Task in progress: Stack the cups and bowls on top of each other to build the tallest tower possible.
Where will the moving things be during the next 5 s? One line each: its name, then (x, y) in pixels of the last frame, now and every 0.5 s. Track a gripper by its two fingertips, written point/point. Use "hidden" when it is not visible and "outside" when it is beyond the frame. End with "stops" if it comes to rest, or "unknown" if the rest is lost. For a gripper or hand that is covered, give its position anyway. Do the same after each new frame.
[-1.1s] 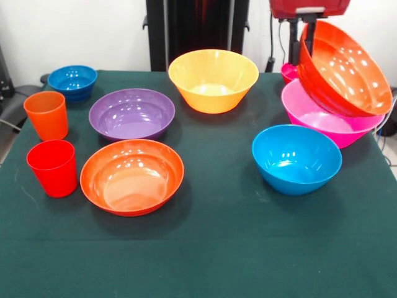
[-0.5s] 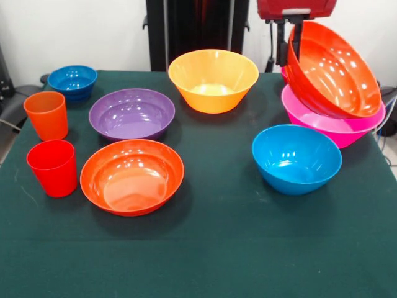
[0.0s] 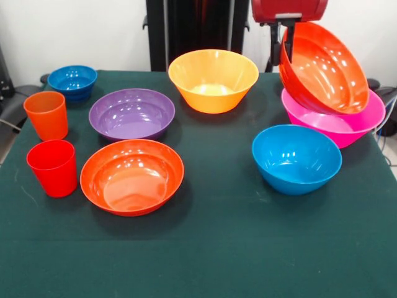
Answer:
orange bowl: (323, 70) (319, 71) (319, 74) (323, 79) (336, 79) (346, 78) (341, 88) (332, 104) (328, 112) stops
gripper: (284, 64)/(284, 64) (282, 66)/(282, 66) (281, 70)/(281, 70) (286, 76)/(286, 76) (300, 78)/(300, 78) (311, 75)/(311, 75) (309, 78)/(309, 78) (320, 79)/(299, 80) (319, 82)/(298, 82) (323, 82)/(302, 83) (336, 89)/(314, 90)

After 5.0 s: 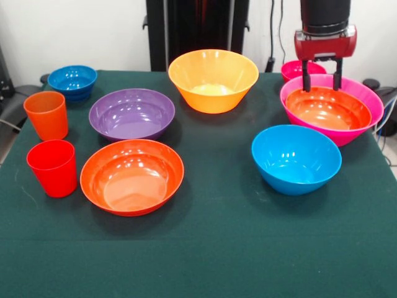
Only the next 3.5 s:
gripper: (336, 89)/(314, 90) (337, 91)/(313, 92) (331, 88)/(305, 88) (317, 87)/(290, 86) (304, 90)/(275, 89) (293, 84)/(263, 82) (275, 76)/(244, 73) (263, 73)/(229, 70)

